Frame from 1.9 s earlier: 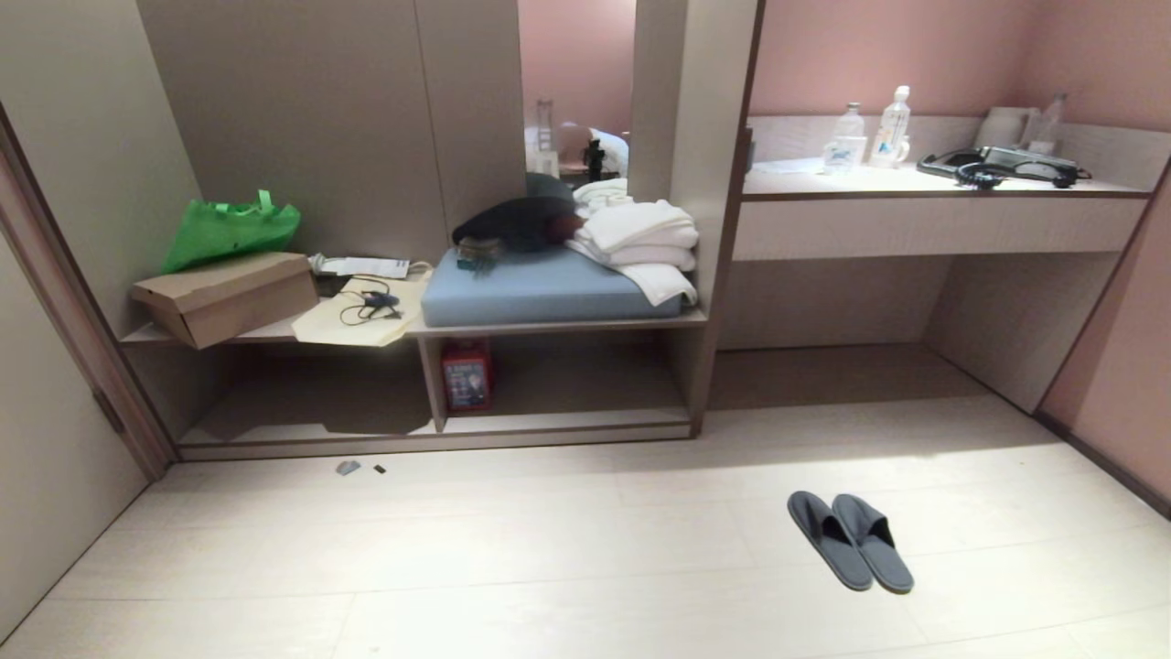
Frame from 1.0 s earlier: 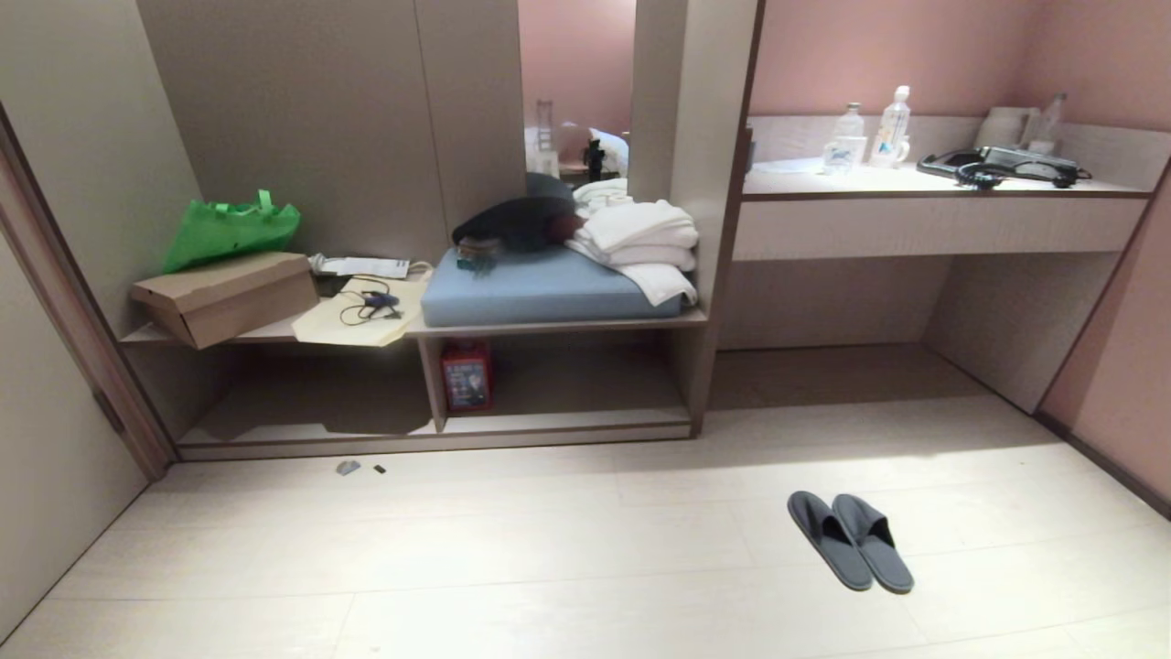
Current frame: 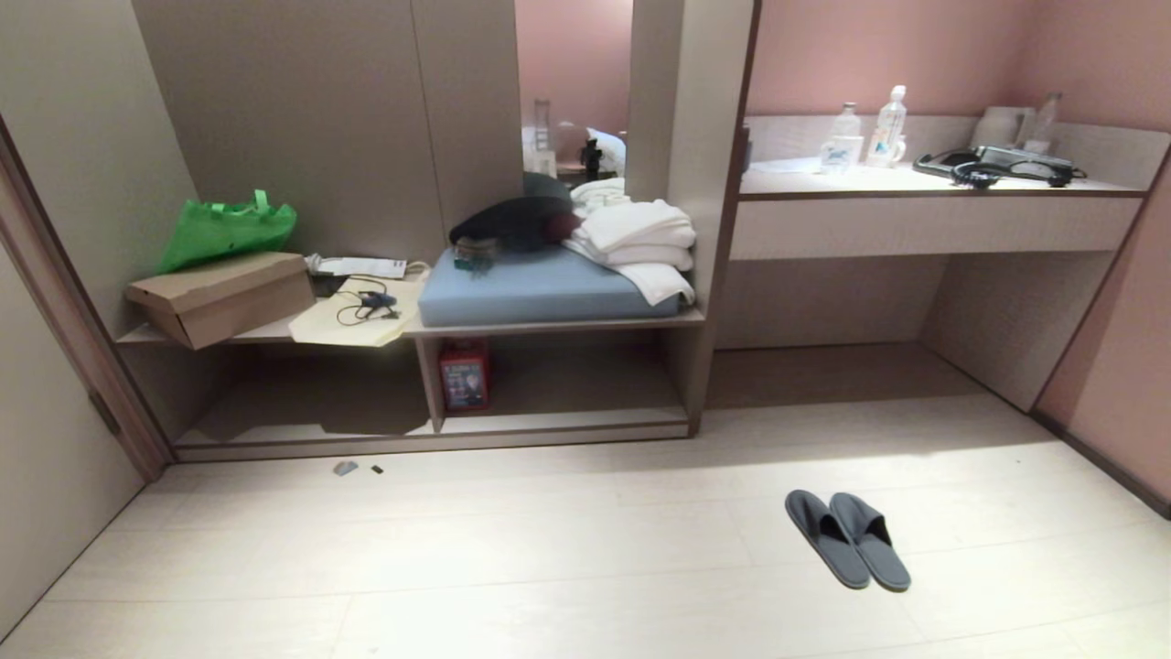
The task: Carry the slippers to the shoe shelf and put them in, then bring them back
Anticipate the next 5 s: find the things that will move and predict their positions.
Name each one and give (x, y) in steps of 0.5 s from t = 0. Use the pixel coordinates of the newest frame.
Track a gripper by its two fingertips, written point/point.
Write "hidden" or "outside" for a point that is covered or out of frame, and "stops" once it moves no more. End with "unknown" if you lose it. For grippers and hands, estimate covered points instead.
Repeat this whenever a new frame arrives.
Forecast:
dark gray slipper: (825, 538) (794, 540) (761, 543) (763, 556) (764, 568) (773, 593) (790, 634) (801, 657) (803, 656) (806, 655) (807, 638)
dark gray slipper: (869, 540) (836, 542) (805, 545) (807, 558) (809, 571) (821, 596) (843, 635) (855, 657) (858, 656) (864, 657) (865, 640)

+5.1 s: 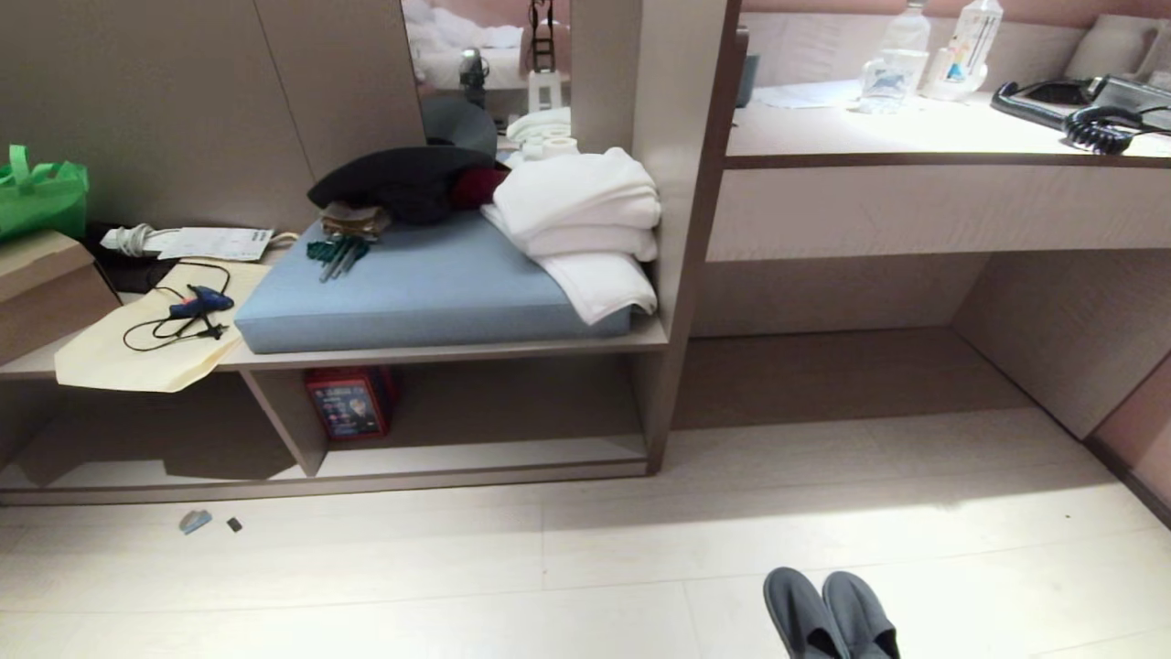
dark gray slipper: (807, 635) (809, 614) (816, 593) (821, 571) (828, 548) (835, 526) (848, 505) (863, 484) (878, 464) (898, 446) (926, 428)
dark gray slipper: (865, 637) (870, 616) (876, 595) (883, 574) (891, 552) (899, 530) (914, 510) (933, 490) (951, 469) (977, 453) (1008, 436)

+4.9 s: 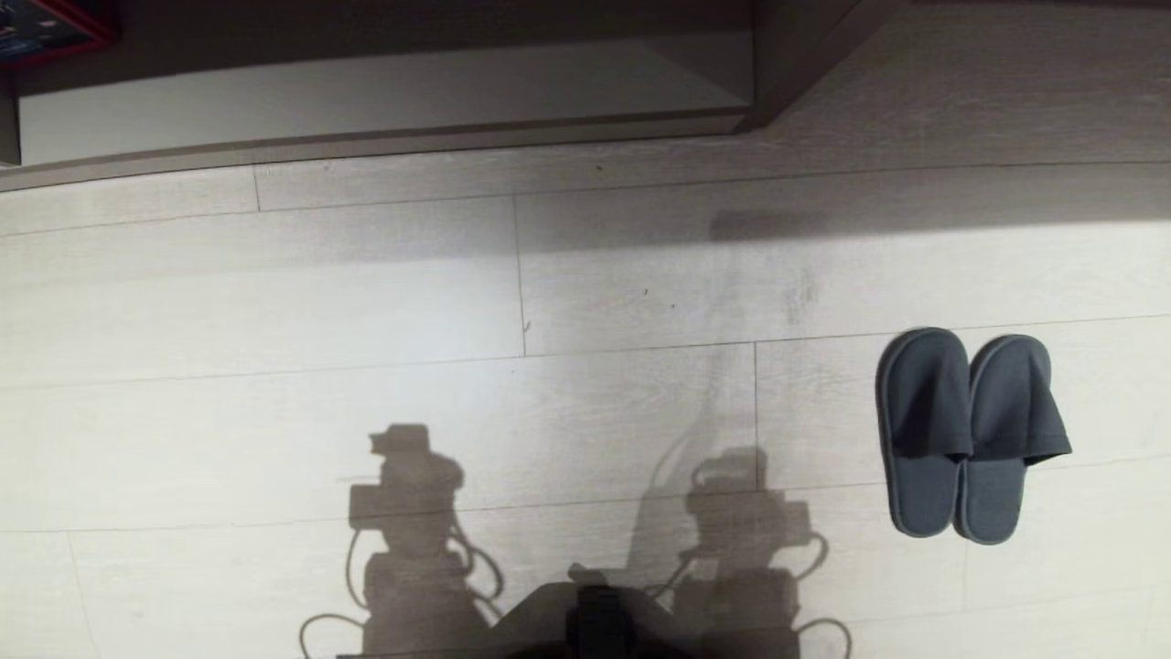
dark gray slipper: (922, 430) (950, 416) stops
dark gray slipper: (1004, 438) (1034, 424) stops
robot's right gripper: outside outside outside (1026, 547)/(1030, 547) (991, 512)/(1002, 512) (1002, 491)/(1074, 487) (986, 467)/(1079, 469) (975, 460)/(1071, 472) (968, 441)/(1063, 451) (954, 426)/(1044, 433) (941, 442)/(1030, 443)

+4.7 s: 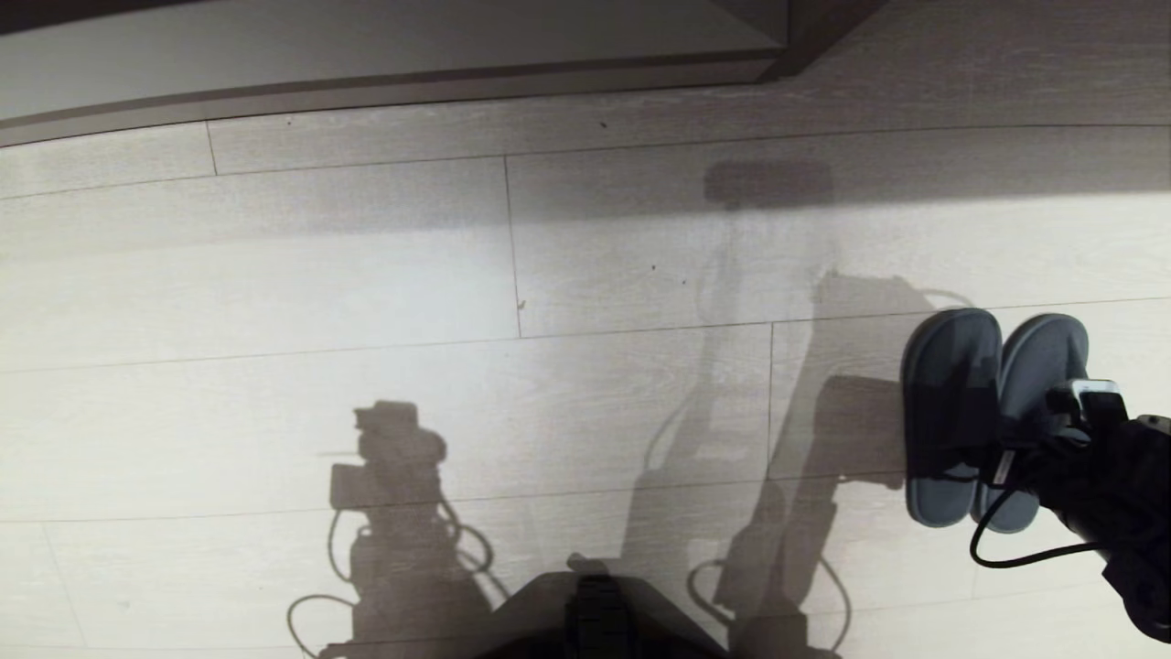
dark gray slipper: (951, 416) (948, 417) (944, 419) (957, 384) (956, 358) (946, 350) (940, 350) (943, 347) (947, 342) (958, 329) (971, 315)
dark gray slipper: (1034, 421) (1034, 416) (1034, 410) (1051, 379) (1056, 356) (1045, 346) (1043, 346) (1043, 346) (1043, 345) (1040, 337) (1059, 332)
robot's right gripper: (947, 425)/(1036, 430) (937, 451)/(1024, 450) (939, 428)/(1027, 424) (948, 396)/(1039, 390) (953, 373)/(1047, 364) (954, 374)/(1046, 363) (962, 384)/(1056, 374) (985, 375)/(1083, 367) (976, 359)/(1073, 352) (985, 334)/(1042, 330) (1009, 325)/(1012, 325)

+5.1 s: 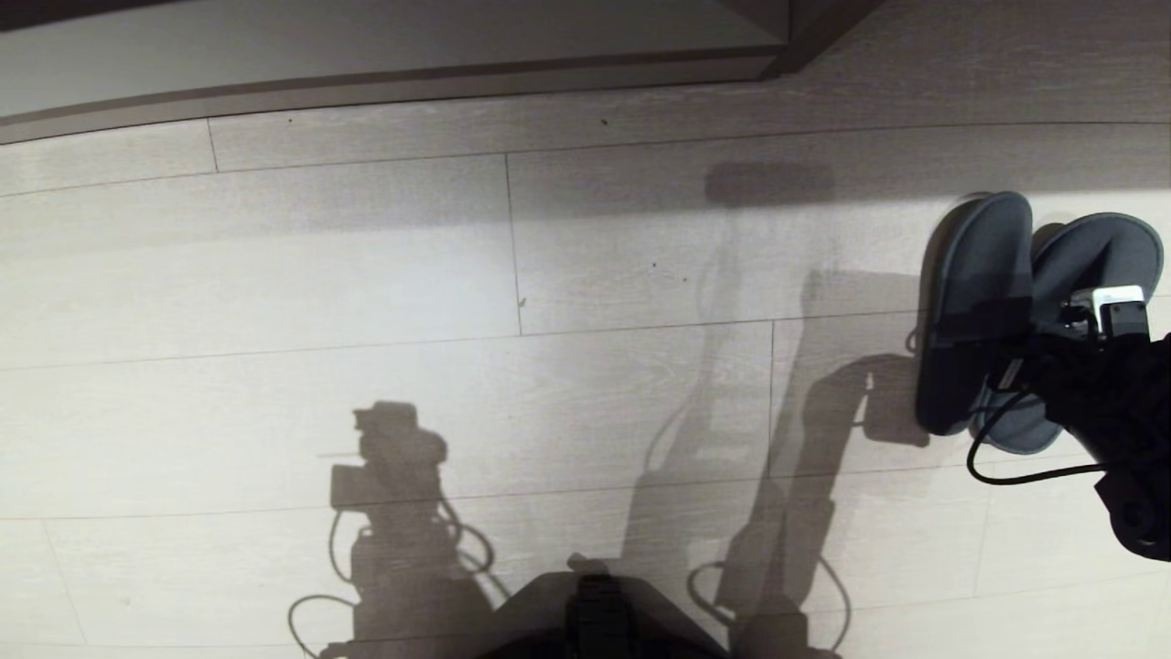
dark gray slipper: (975, 311) (970, 284) (1023, 253) (1071, 232) (1115, 232) (1134, 368) (1154, 504) (1139, 607) (1090, 645) (1082, 650) (1081, 650)
dark gray slipper: (1069, 331) (1065, 324) (1147, 289) hidden hidden hidden hidden hidden hidden hidden hidden
robot's right gripper: (1010, 324)/(1012, 324) (1031, 304)/(1034, 304) (1114, 267)/(1117, 267) outside outside outside outside outside outside outside outside

